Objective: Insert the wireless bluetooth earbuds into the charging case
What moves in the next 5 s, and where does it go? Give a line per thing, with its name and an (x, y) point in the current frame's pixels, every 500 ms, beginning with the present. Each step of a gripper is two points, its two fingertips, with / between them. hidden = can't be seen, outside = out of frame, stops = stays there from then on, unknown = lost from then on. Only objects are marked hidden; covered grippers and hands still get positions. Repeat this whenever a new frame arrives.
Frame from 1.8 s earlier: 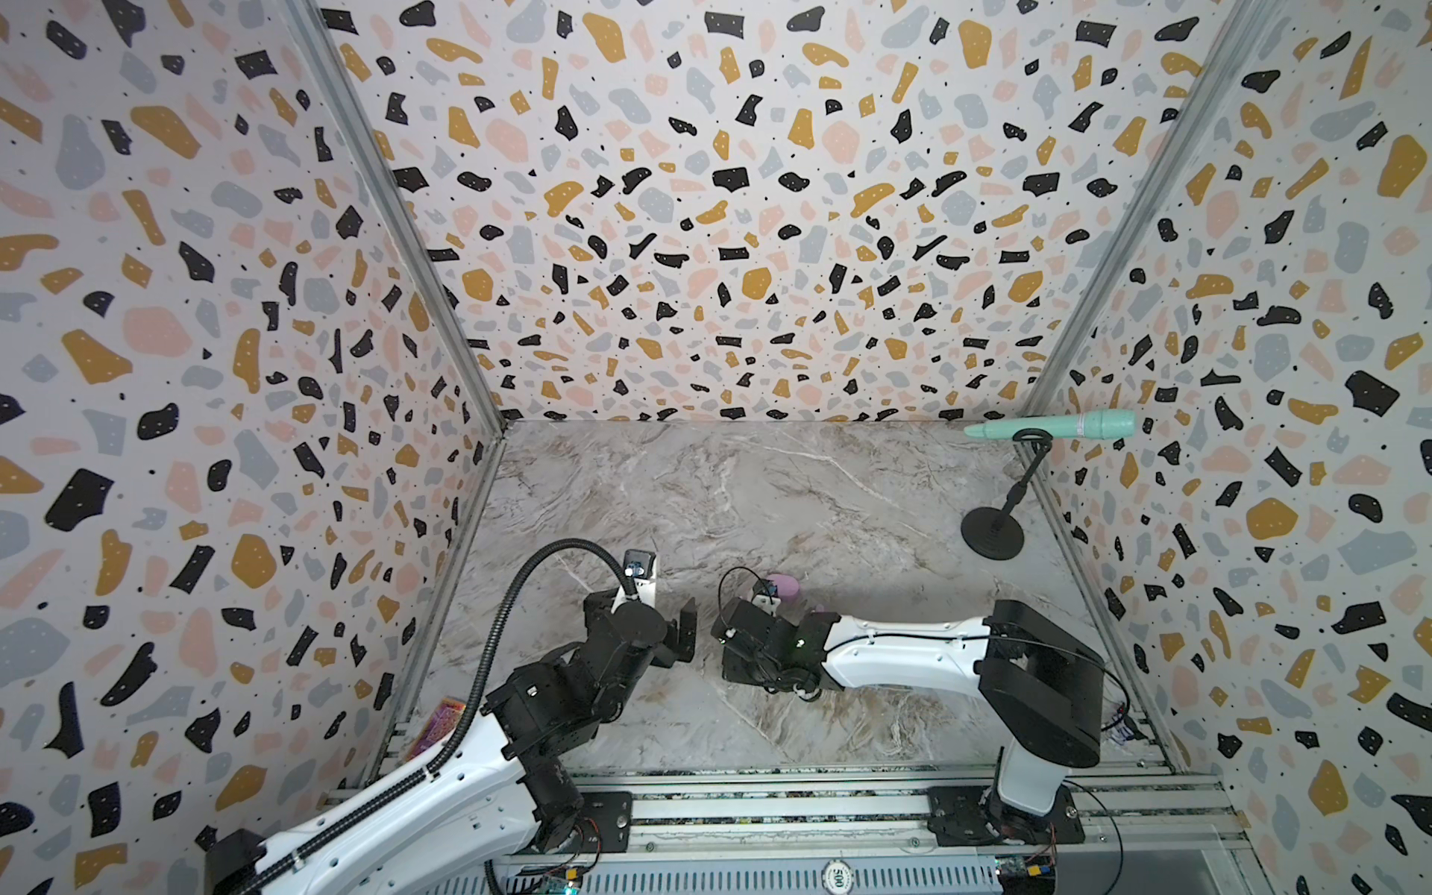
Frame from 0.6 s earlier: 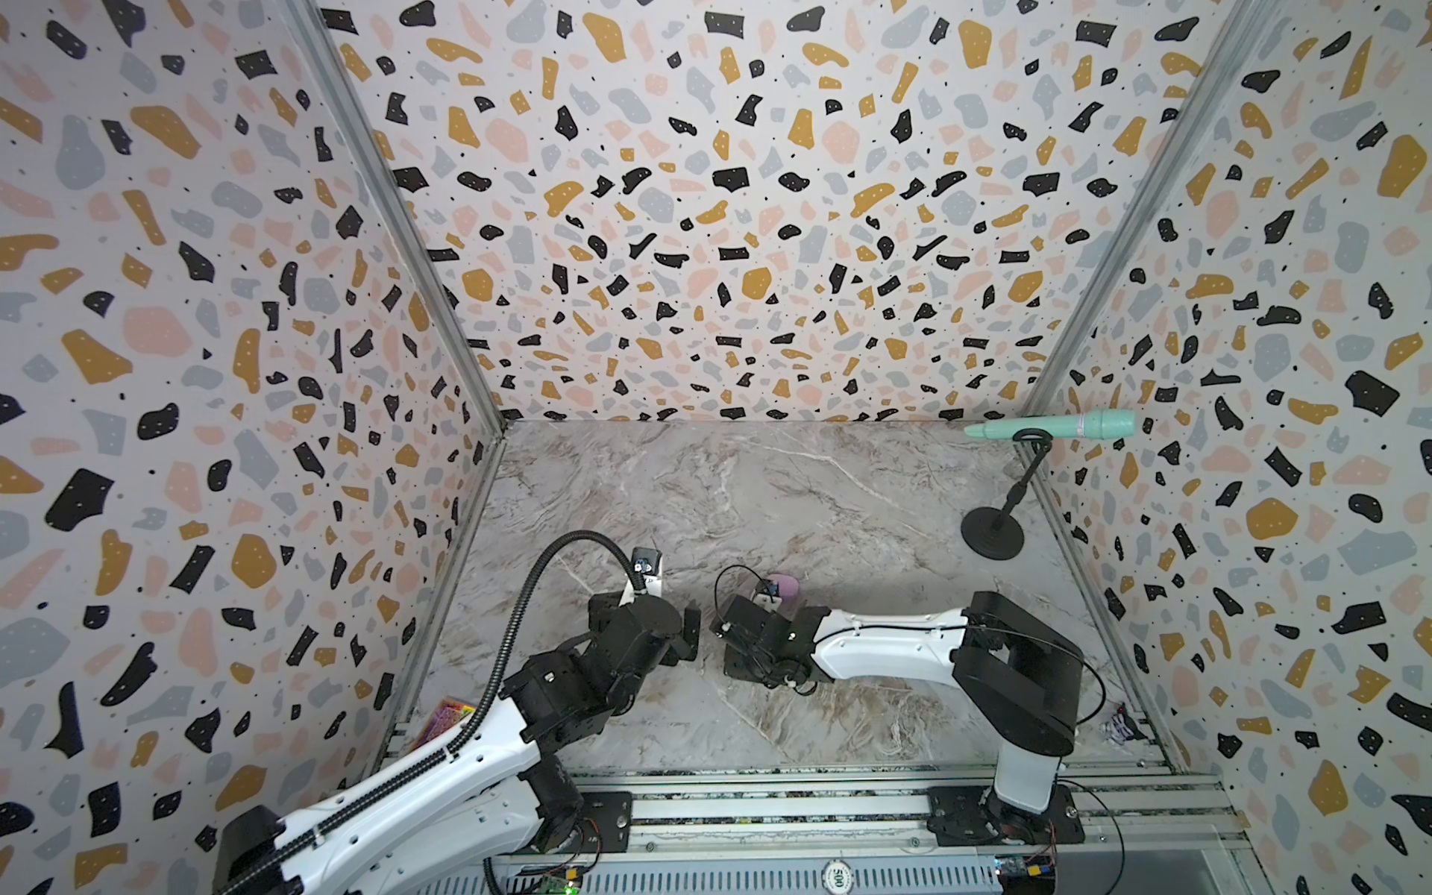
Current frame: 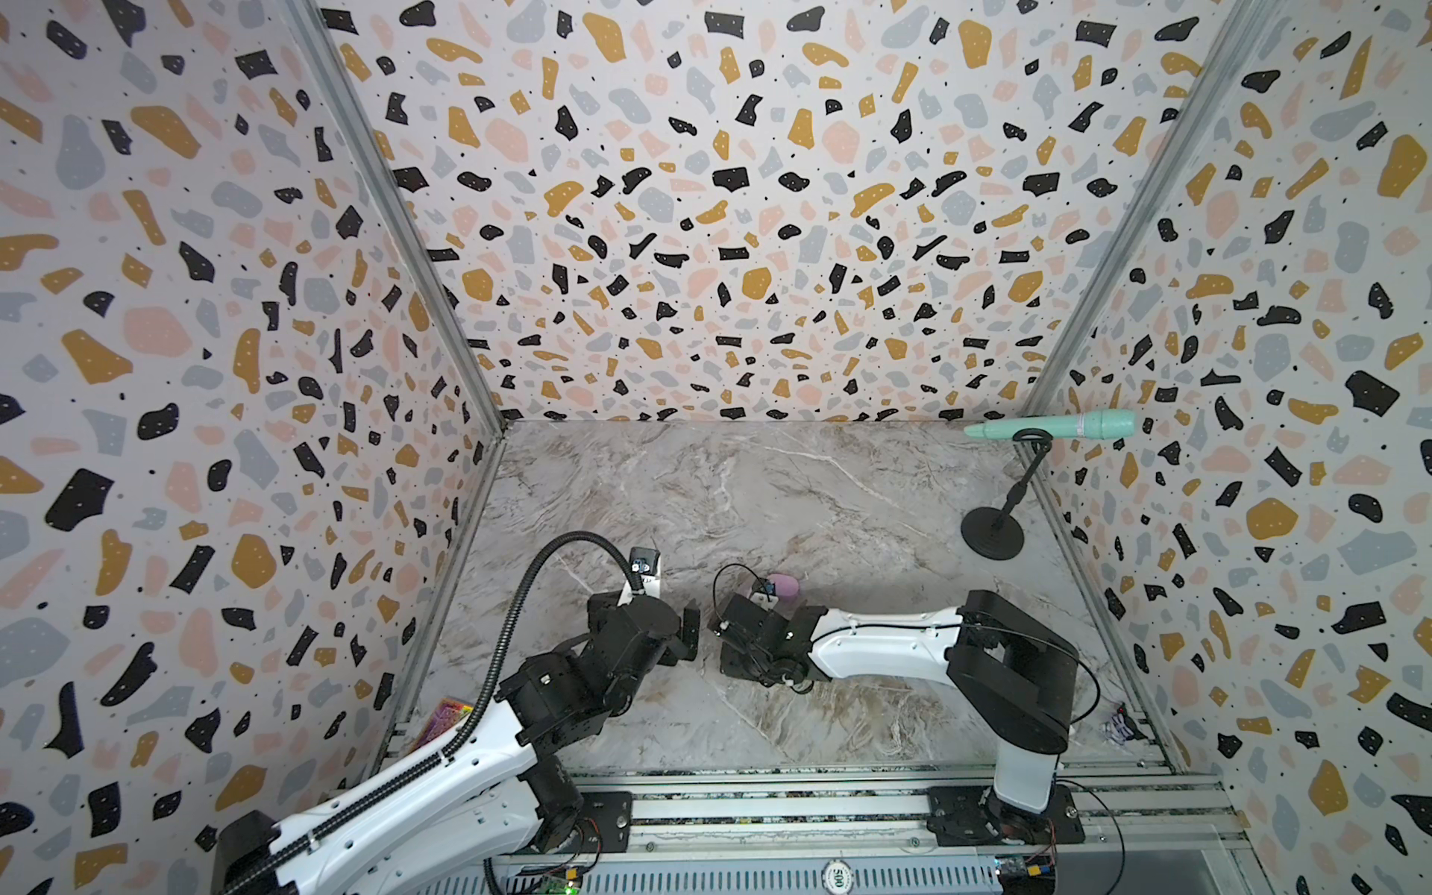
robot's right gripper: (726, 656)/(737, 658) (725, 656)/(734, 658) (728, 652)/(735, 653) (739, 642)/(747, 644) (757, 648)/(764, 650) stops

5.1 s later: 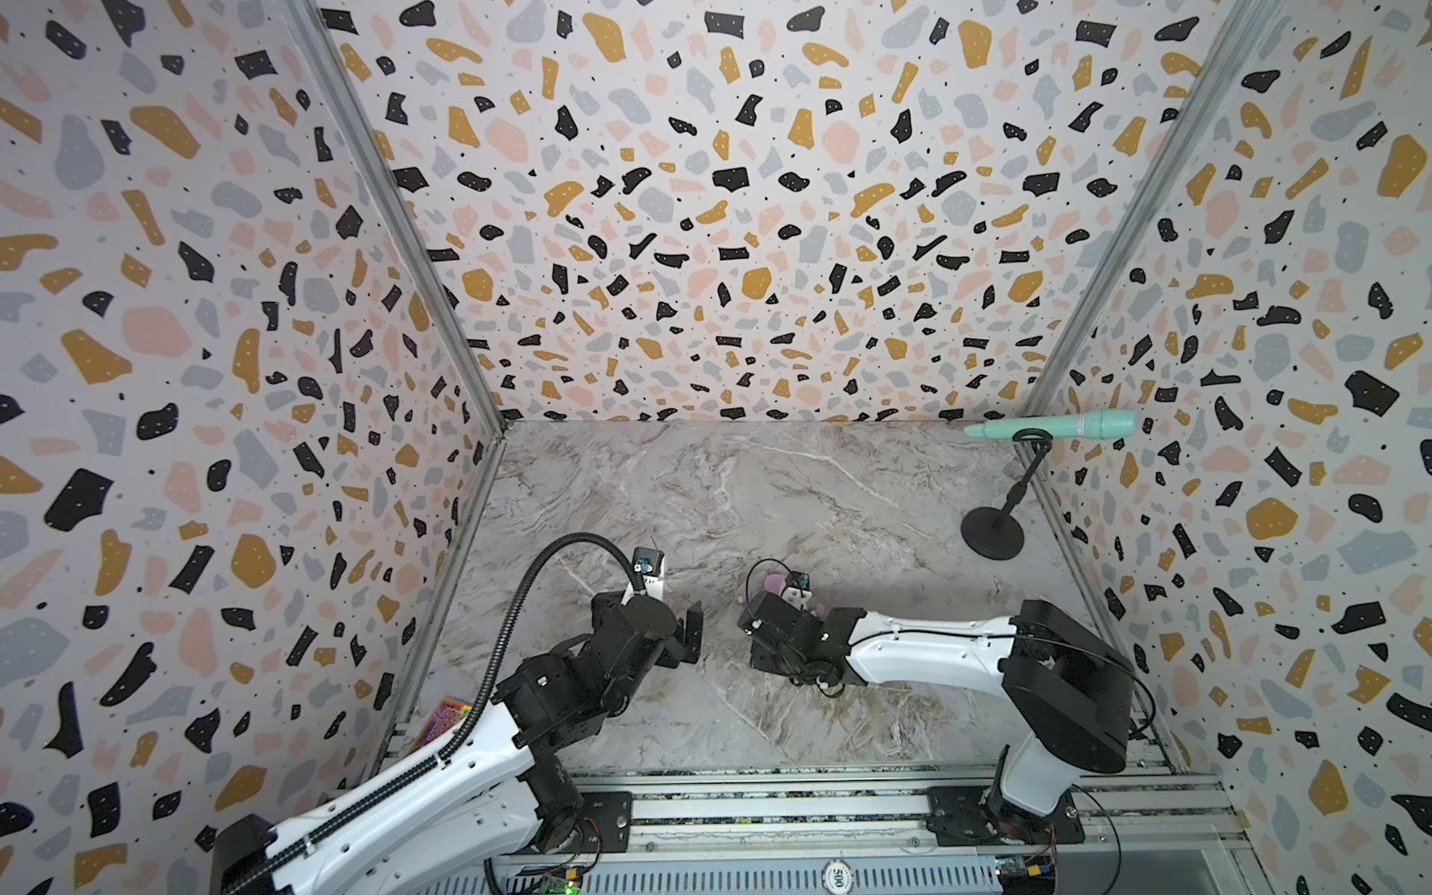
robot's left gripper: (634, 595)/(697, 606) (634, 595)/(697, 606) (637, 592)/(699, 603) (639, 592)/(701, 604) (669, 609)/(726, 628) (682, 615)/(737, 637) (683, 615)/(737, 637) (683, 615)/(737, 638) (683, 615)/(737, 637) (674, 608)/(730, 629) (660, 568)/(720, 588)
robot's right gripper: (757, 646)/(770, 649) (755, 642)/(773, 646) (747, 615)/(787, 622) (747, 598)/(792, 598) (742, 618)/(784, 614) (736, 617)/(775, 612) (738, 622)/(776, 619) (736, 629)/(774, 625) (738, 637)/(776, 633) (761, 603)/(806, 602) (777, 544)/(830, 554)

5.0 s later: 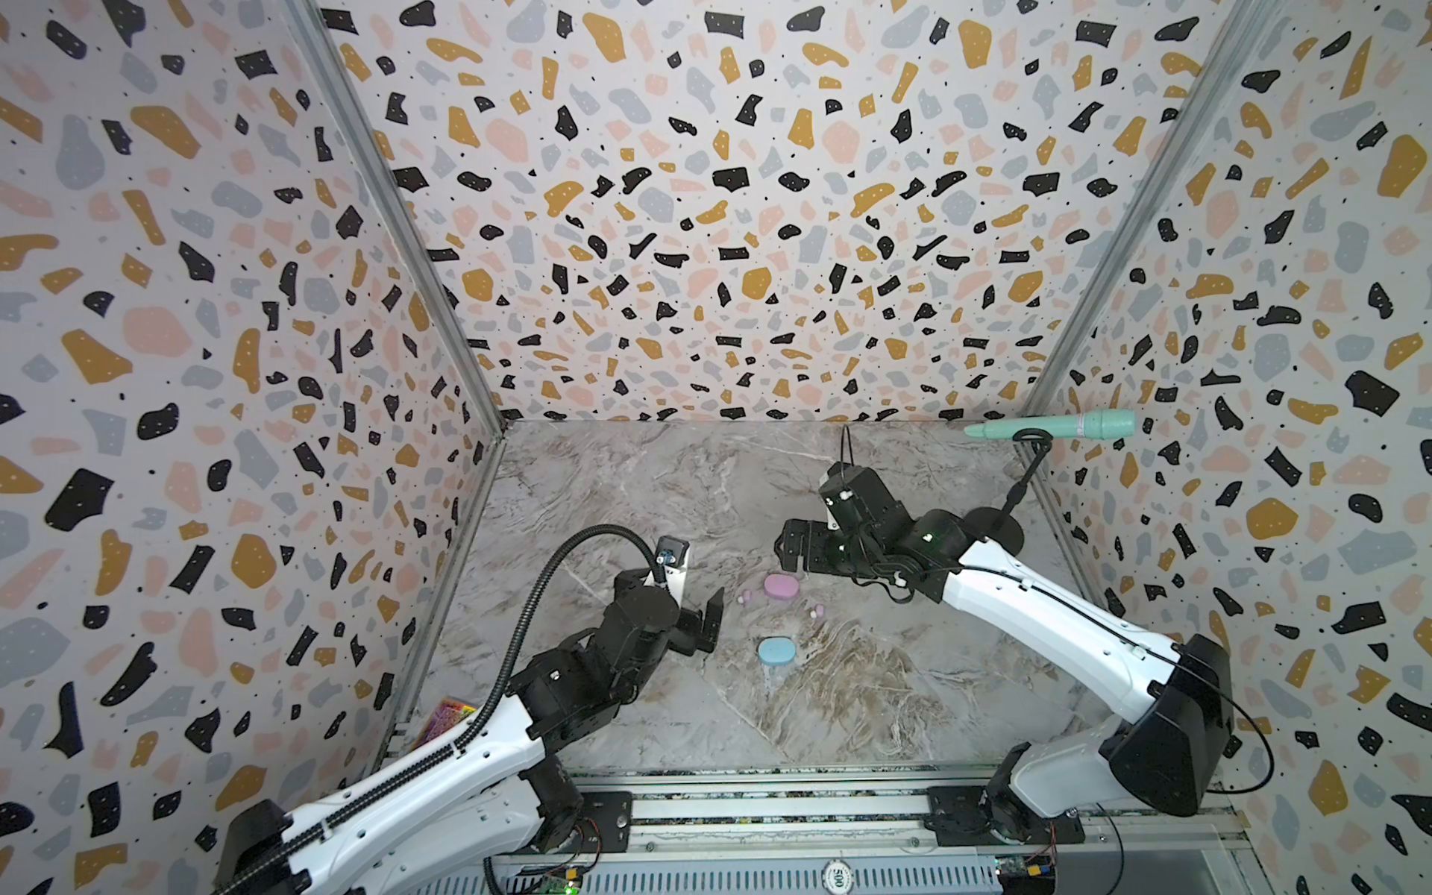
robot's left gripper: (659, 571)/(720, 591) (664, 573)/(721, 600) (668, 570)/(725, 597) (674, 571)/(730, 601) (681, 575)/(735, 608) (684, 578)/(737, 611) (684, 578)/(737, 612) (684, 579)/(737, 613) (684, 577)/(738, 611) (697, 582)/(746, 625) (718, 584)/(750, 643)
robot's right gripper: (777, 545)/(830, 554) (770, 557)/(822, 566) (756, 561)/(807, 572) (754, 573)/(800, 583) (759, 582)/(796, 589) (761, 582)/(795, 589) (761, 582)/(795, 588) (762, 580)/(793, 586) (766, 582)/(797, 588) (770, 558)/(800, 564) (776, 573)/(801, 567)

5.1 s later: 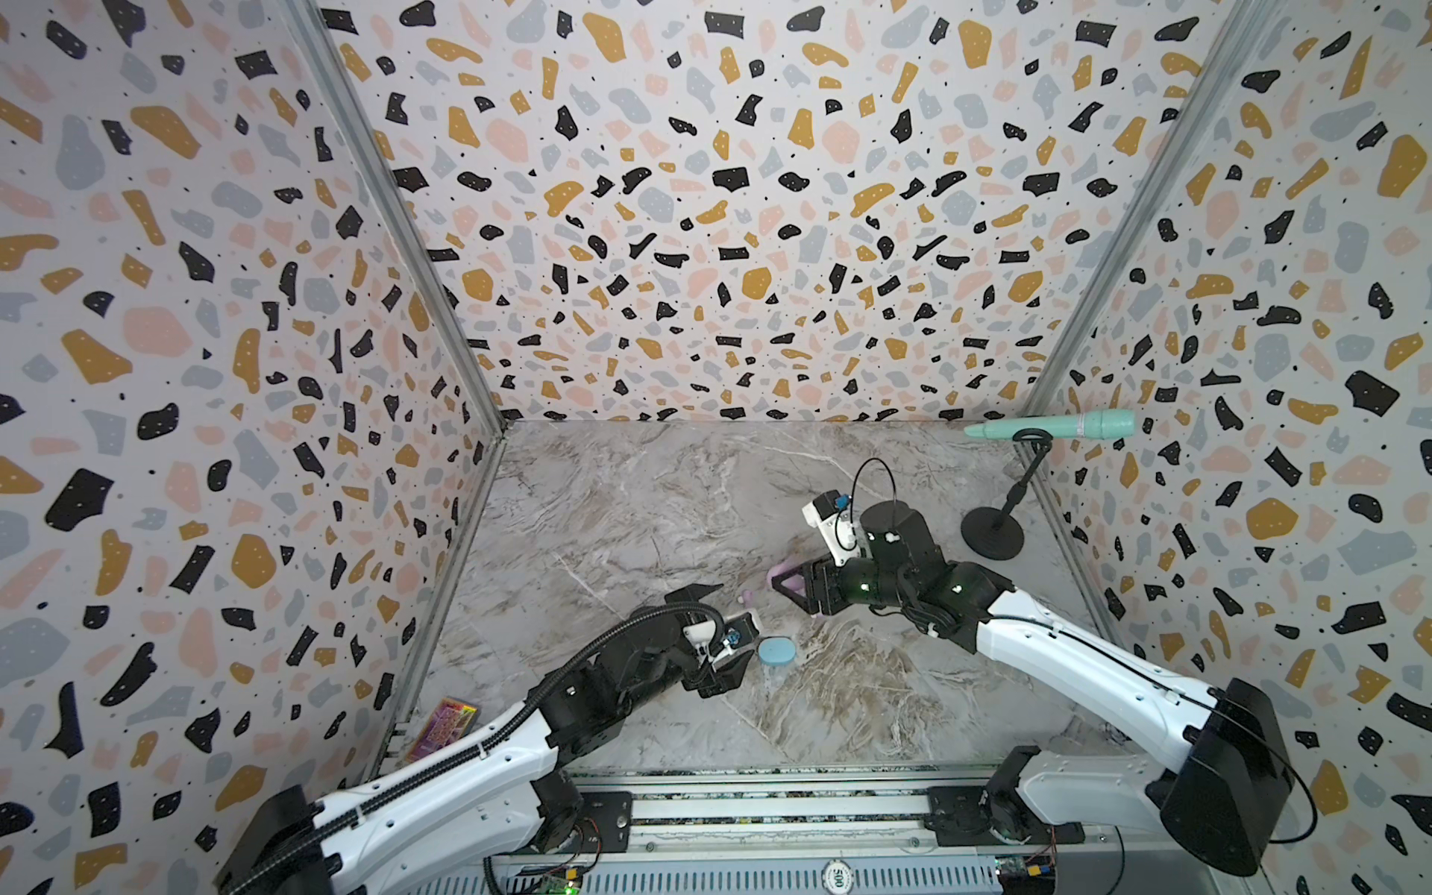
pink earbud charging case: (788, 580) (772, 607) (754, 613) (747, 611) (747, 611) (747, 613) (747, 613) (747, 613) (749, 617) (756, 635) (763, 663)
robot's left gripper: (723, 587)/(751, 647) (734, 581)/(762, 642) (741, 589)/(763, 640) (746, 599)/(763, 638) (747, 601)/(762, 635) (747, 603)/(760, 633) (748, 604)/(759, 630) (747, 604)/(758, 630) (749, 606)/(761, 631) (762, 618)/(774, 644) (768, 661)/(775, 689)
robot's right gripper: (774, 582)/(797, 573) (753, 624)/(768, 608) (747, 629)/(763, 612) (742, 627)/(757, 610) (742, 626)/(756, 609) (742, 628)/(756, 611) (741, 628)/(756, 611) (741, 629)/(755, 612) (742, 629)/(765, 598) (784, 640)/(803, 592) (798, 692)/(803, 626)

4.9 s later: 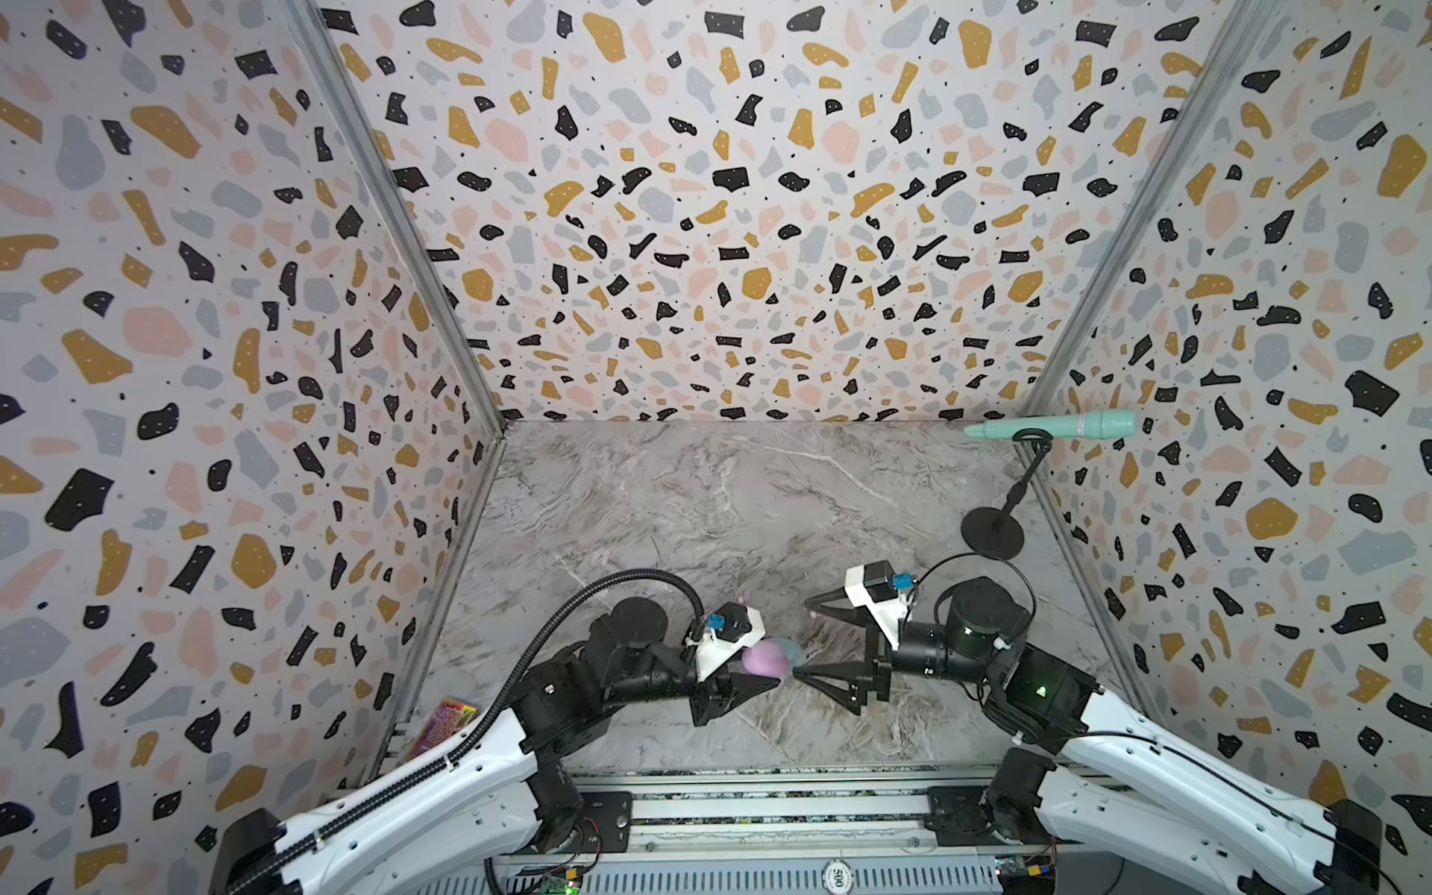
robot's left gripper: (769, 653)/(777, 681) (769, 667)/(775, 696) stops
robot's right gripper: (801, 675)/(809, 611) (790, 712)/(791, 644) (781, 706)/(787, 642) (778, 698)/(787, 637) (778, 689)/(790, 630) (782, 671)/(797, 617) (787, 658)/(804, 608) (781, 661)/(789, 626) (777, 661)/(781, 636) (774, 658)/(776, 644) (776, 654)/(777, 648)

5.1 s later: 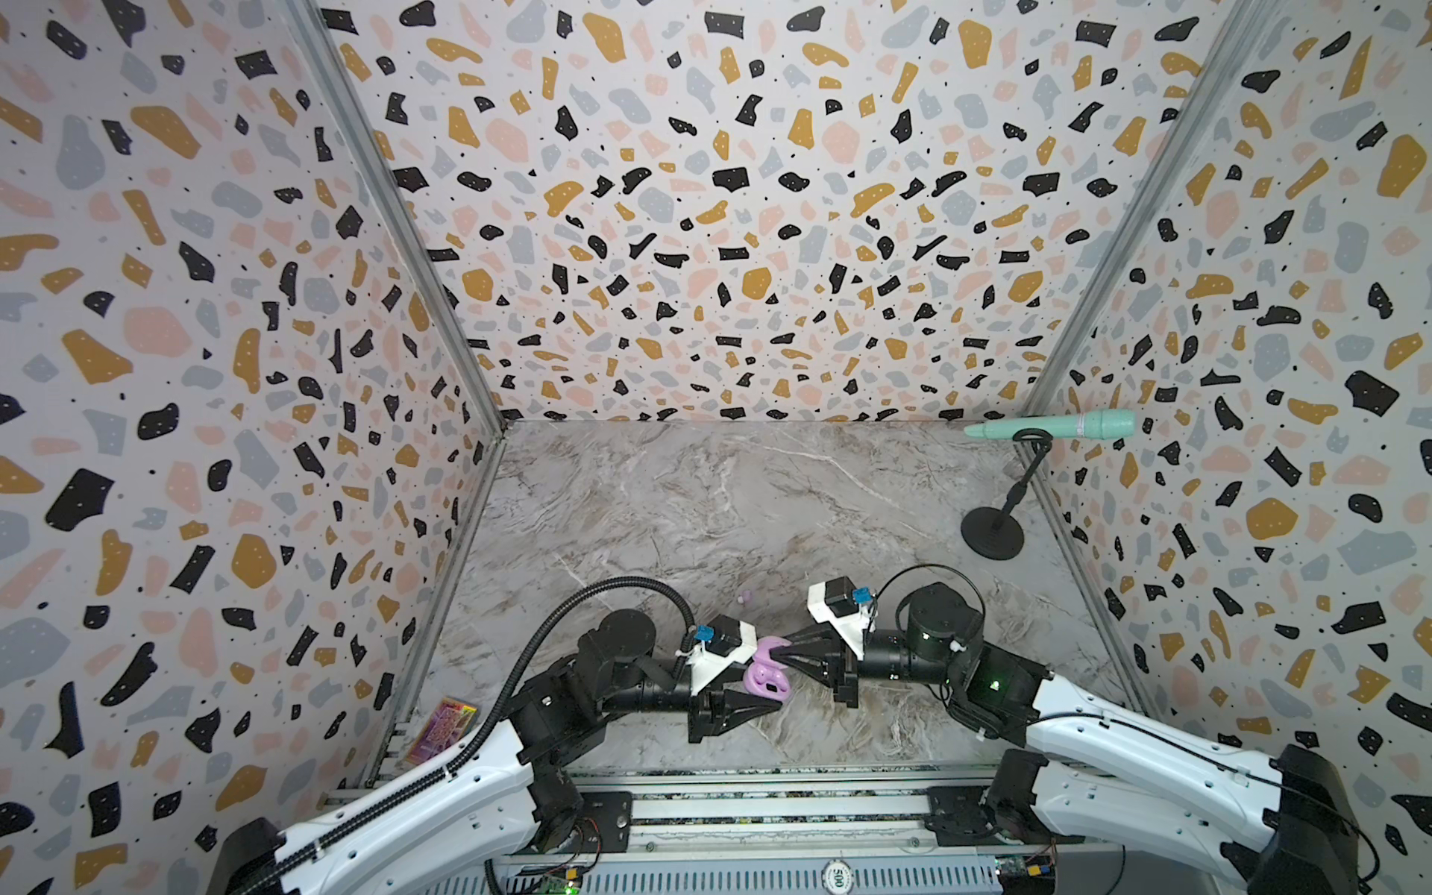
pink earbud charging case: (767, 667) (770, 662) (782, 643) (798, 601) (813, 559) (809, 558) (801, 567) (793, 575) (788, 584) stops
robot's left gripper: (774, 676)/(778, 705) (772, 661)/(781, 704) (765, 649)/(782, 714) (683, 568)/(736, 609) (599, 557)/(667, 565) stops
robot's right gripper: (776, 654)/(777, 649) (779, 650)/(779, 645) (790, 630)/(792, 625) (806, 576)/(809, 572) (825, 541)/(828, 537) (816, 543)/(818, 540) (799, 550)/(801, 546) (792, 558)/(793, 554) (785, 569)/(786, 565) stops

